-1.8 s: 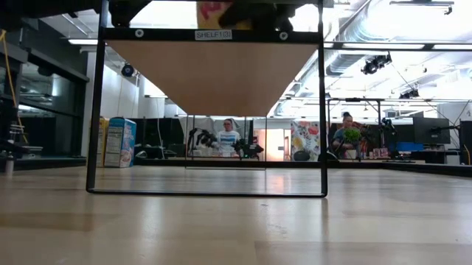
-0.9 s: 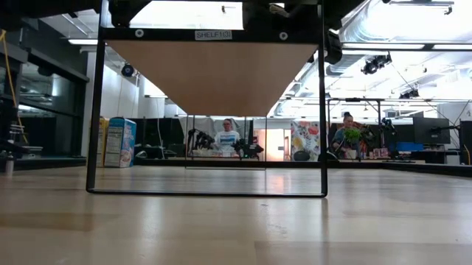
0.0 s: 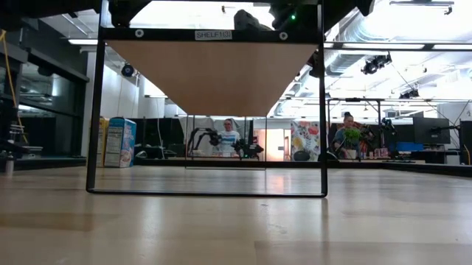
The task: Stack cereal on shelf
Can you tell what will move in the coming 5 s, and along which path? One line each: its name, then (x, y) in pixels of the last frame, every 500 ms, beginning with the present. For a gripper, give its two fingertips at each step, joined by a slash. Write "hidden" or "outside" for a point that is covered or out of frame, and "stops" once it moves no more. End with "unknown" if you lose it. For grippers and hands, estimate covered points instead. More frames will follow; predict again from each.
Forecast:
robot's left gripper: outside outside outside outside outside (164, 20)/(166, 1) (184, 68)/(185, 68) (199, 80)/(199, 80) (206, 74)/(206, 74) (195, 57)/(195, 57) (149, 46)/(151, 45)
robot's right gripper: (247, 75)/(260, 80) (247, 75)/(260, 80) (245, 62)/(265, 70) (251, 50)/(270, 58) (268, 37)/(284, 46) (286, 7)/(300, 17) (286, 16)/(300, 25) (288, 19)/(302, 28) (289, 20)/(303, 29) (290, 22)/(304, 30) (303, 40)/(318, 44)

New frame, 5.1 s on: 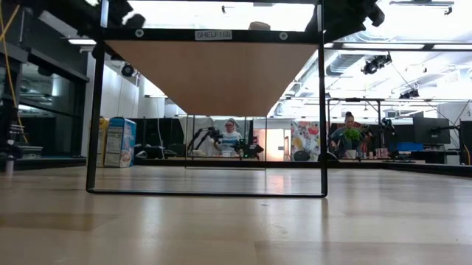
blue Rice Krispies cereal box: (120, 143) (120, 143) (120, 143) (120, 143) (120, 143) (122, 141) (127, 135) (132, 130) (135, 72) hidden hidden
robot's left gripper: (148, 52)/(151, 51) (120, 83)/(139, 85) (118, 103)/(138, 105) (114, 112)/(134, 115) (111, 112)/(132, 115) (109, 125)/(129, 130) (111, 126)/(129, 131) (123, 122)/(132, 123) (138, 66)/(146, 63) outside outside
robot's right gripper: (303, 39)/(318, 43) (307, 48)/(322, 50) (307, 64)/(323, 65) (307, 63)/(323, 65) stops

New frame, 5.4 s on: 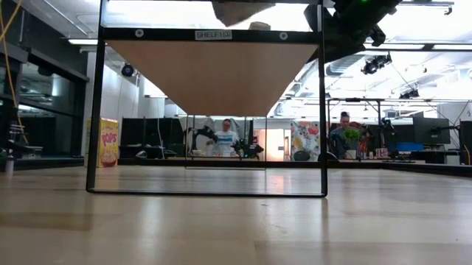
blue Rice Krispies cereal box: (240, 0) (243, 2) (246, 4) (248, 7) (251, 10) (252, 12) (252, 12) (252, 11) (251, 10) (251, 13) (254, 14)
robot's left gripper: outside outside outside (254, 4)/outside outside outside outside outside stops
robot's right gripper: (304, 61)/(320, 62) (303, 60)/(319, 62) (301, 59)/(317, 61) (300, 58)/(316, 61) (300, 58)/(315, 60) (303, 64)/(316, 65) (314, 25)/(322, 35) outside outside/(285, 15) outside/(266, 18) (257, 8)/(267, 25)

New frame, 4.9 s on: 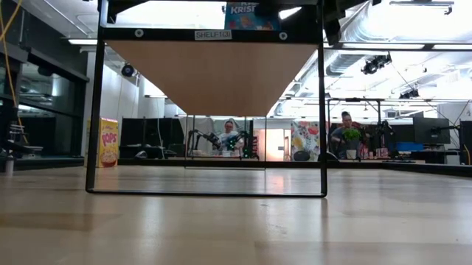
blue Rice Krispies cereal box: (252, 16) (259, 4) (260, 0) (257, 9) (271, 28) (278, 40) (274, 38) (271, 35) (268, 33) (266, 31) (265, 29)
robot's right gripper: (258, 11)/(269, 29) (261, 1)/(272, 13) outside outside (275, 15)/(290, 21) (273, 29)/(289, 35) (271, 30)/(286, 36) (268, 26)/(289, 35) (267, 20)/(288, 33) (260, 18)/(281, 33) (315, 13)/(326, 29)

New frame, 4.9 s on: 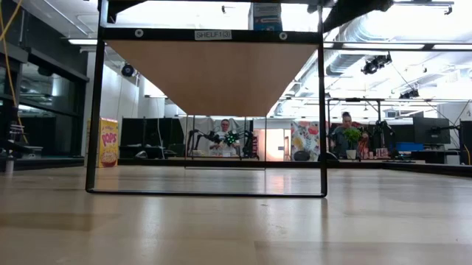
robot's left gripper: outside outside outside outside outside outside (192, 21)/(196, 5) (204, 19)/(208, 6) (173, 11)/outside (128, 55)/(140, 56) (90, 83)/(110, 88)
robot's right gripper: (303, 14)/(316, 32) (323, 52)/(326, 52) (321, 65)/(321, 65) (291, 55)/(291, 55) (275, 60)/(275, 60) (271, 60)/(271, 60) (270, 58)/(270, 58) (270, 55)/(270, 55) (270, 53)/(270, 53) (281, 62)/(281, 62) (281, 65)/(284, 71)

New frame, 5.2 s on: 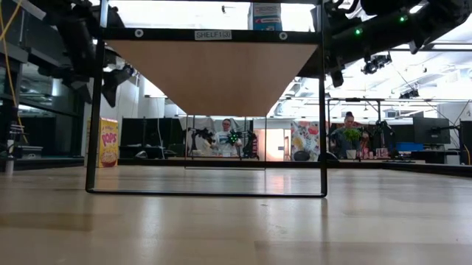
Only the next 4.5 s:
yellow Corn Pops cereal box: (103, 143) (103, 143) (103, 143) (103, 143) (103, 141) (110, 132) (125, 108) (139, 48) (154, 6) (182, 3)
robot's left gripper: (87, 92)/(109, 96) (84, 105)/(108, 110) (85, 114)/(109, 119) (83, 120)/(107, 126) (89, 122)/(104, 125) (99, 115)/(109, 116) (113, 98)/(122, 97) (136, 45)/(142, 40) outside outside

